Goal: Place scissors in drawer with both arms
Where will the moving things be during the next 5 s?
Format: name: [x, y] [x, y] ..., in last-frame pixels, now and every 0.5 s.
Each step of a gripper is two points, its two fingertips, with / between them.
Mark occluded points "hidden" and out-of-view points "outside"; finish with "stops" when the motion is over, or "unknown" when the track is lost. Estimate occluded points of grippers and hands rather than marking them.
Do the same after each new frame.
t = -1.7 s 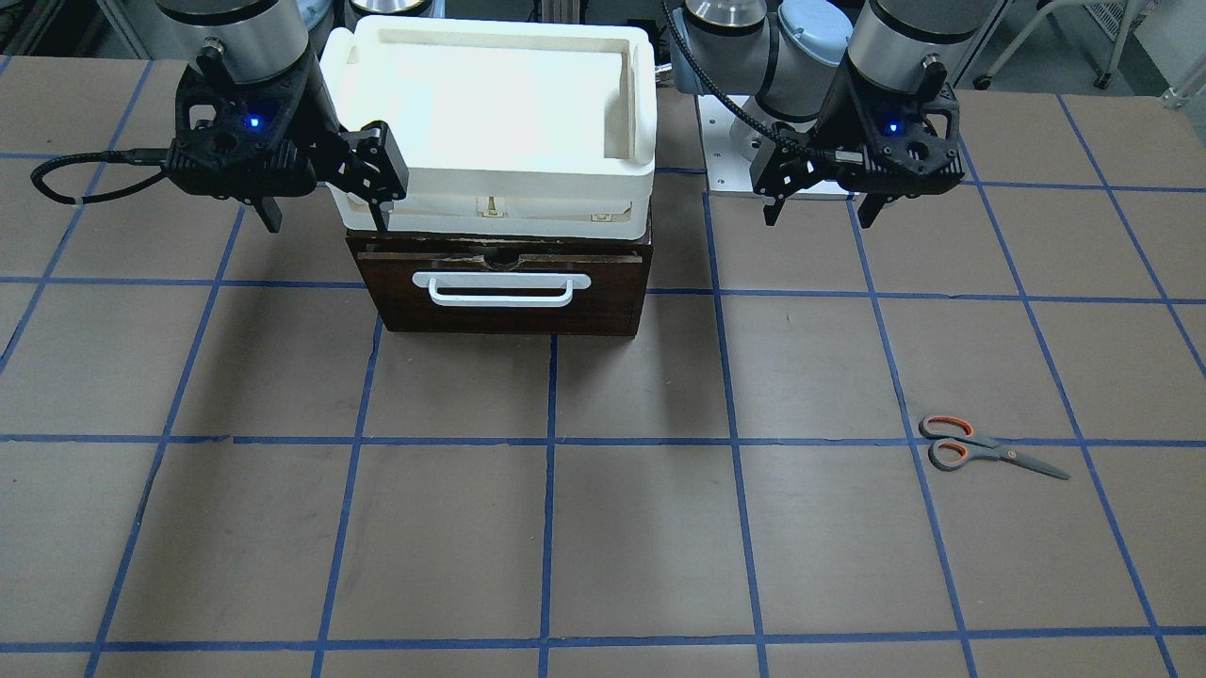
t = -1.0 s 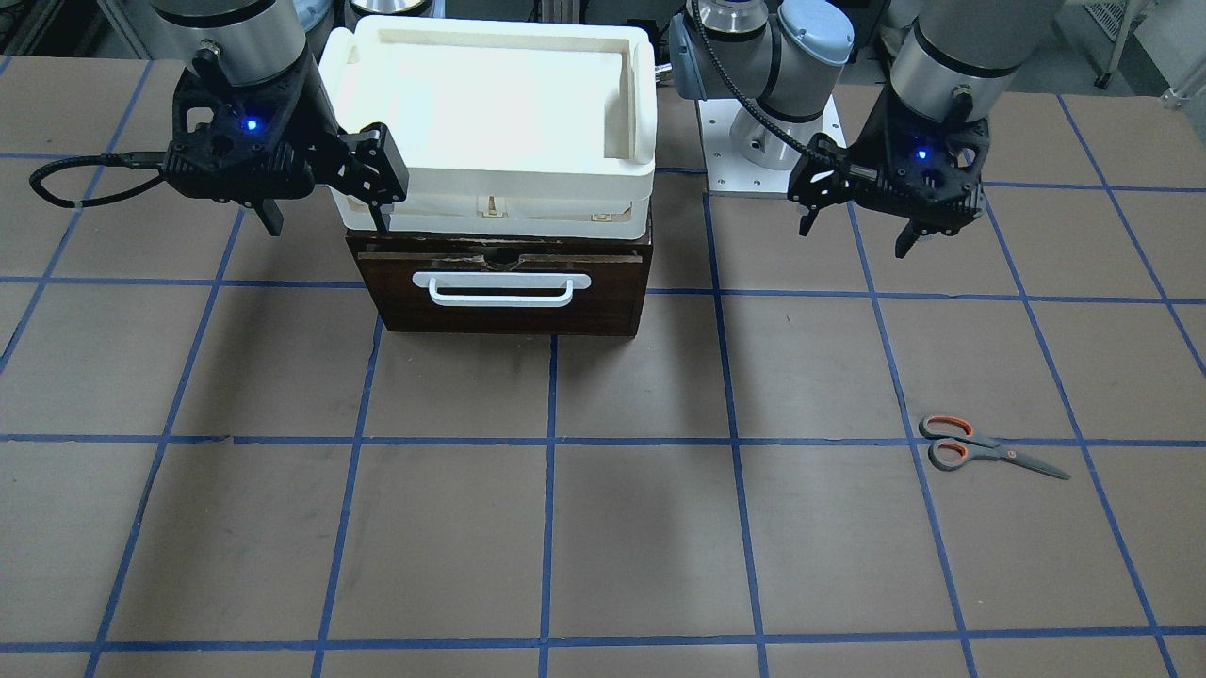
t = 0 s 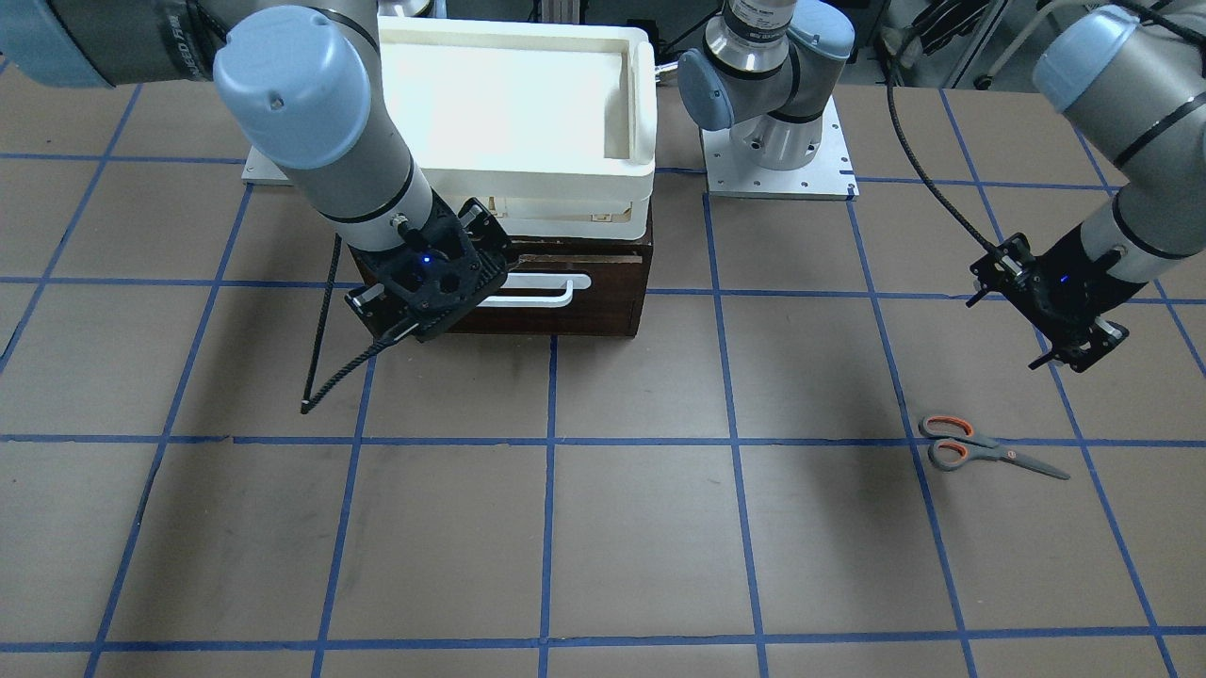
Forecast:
orange-handled scissors: [986, 448] [986, 448] [986, 448] [986, 448] [986, 448] [986, 448] [988, 447] [992, 445] [1001, 444] [1011, 444] [1014, 438]
wooden drawer with white handle: [501, 239] [501, 239] [501, 239] [501, 239] [501, 239] [501, 239] [500, 250] [498, 274] [496, 294] [494, 314] [493, 329]
robot's left gripper: [1026, 361]/[969, 305] [1041, 422]/[1010, 359] [1015, 457]/[1006, 396] [997, 463]/[992, 406] [991, 471]/[985, 416] [983, 469]/[979, 418] [979, 458]/[977, 431] [987, 458]/[986, 434] [1000, 462]/[998, 438] [1014, 464]/[1010, 439] [1026, 455]/[1021, 429]
robot's right gripper: [485, 274]/[417, 325] [492, 285]/[466, 357] [493, 289]/[491, 357] [482, 280]/[485, 345] [480, 278]/[484, 341] [480, 282]/[484, 340] [479, 305]/[483, 350] [474, 345]/[477, 383] [467, 377]/[470, 415] [464, 400]/[467, 437] [466, 418]/[469, 454]

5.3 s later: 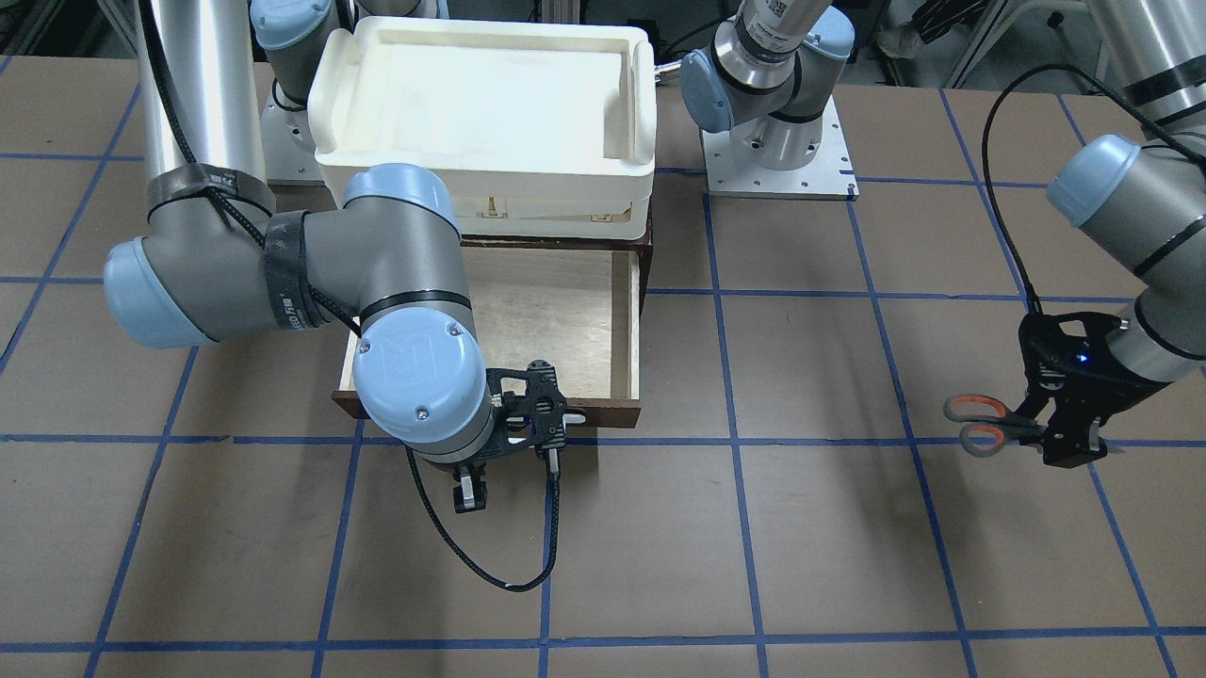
orange-handled scissors: [1012, 431] [973, 413] [931, 394] [834, 376] [737, 357] [633, 331] [563, 329] [525, 328] [506, 328] [497, 331] [494, 334]
robot's left gripper: [1020, 447]/[1015, 421] [991, 429]/[985, 402] [940, 413]/[936, 385] [876, 398]/[872, 369] [755, 376]/[751, 347] [645, 345]/[641, 317] [578, 341]/[574, 314] [536, 335]/[532, 310] [523, 339]/[519, 313] [512, 338]/[508, 314] [509, 345]/[503, 298]
robot's right gripper: [464, 424]/[468, 460] [462, 422]/[465, 463] [460, 404]/[458, 485] [435, 346]/[412, 430] [355, 249]/[284, 317] [323, 186]/[222, 221] [309, 176]/[198, 185] [339, 173]/[234, 171] stops

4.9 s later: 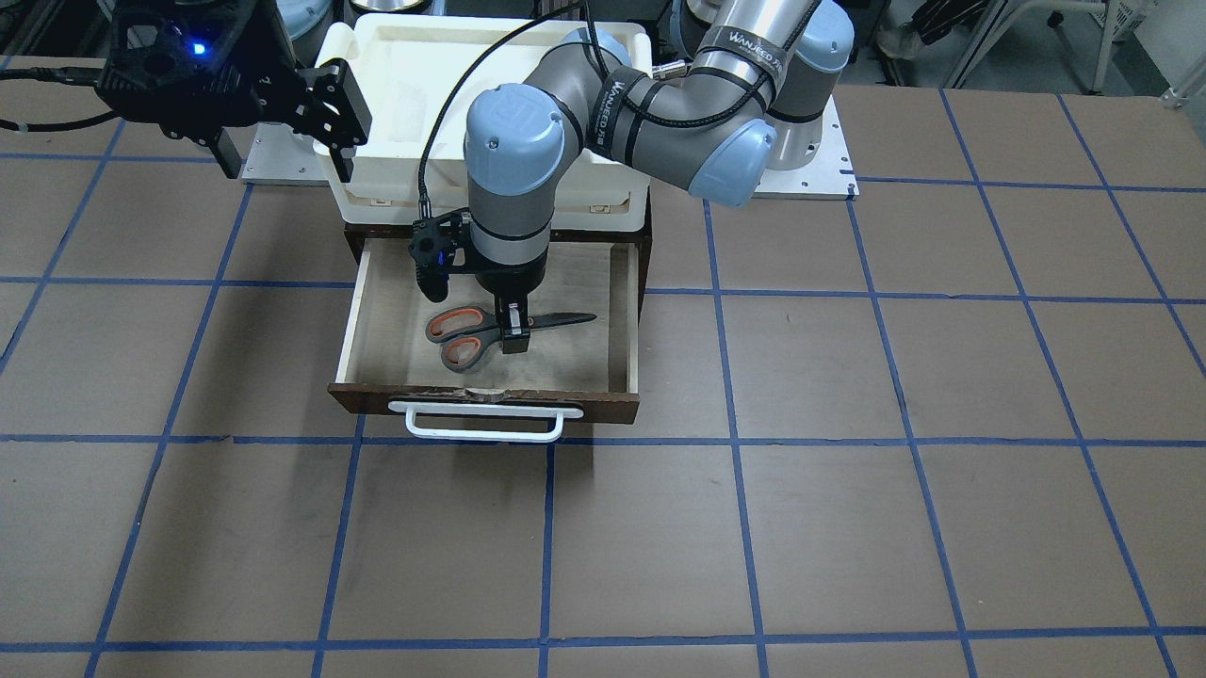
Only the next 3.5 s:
robot's left gripper: [509, 343]/[504, 303] [506, 354]/[499, 299] [569, 390]/[553, 331] [732, 396]/[681, 337] [822, 351]/[737, 307] [862, 288]/[767, 272] [858, 258]/[770, 255] [859, 255]/[772, 253]

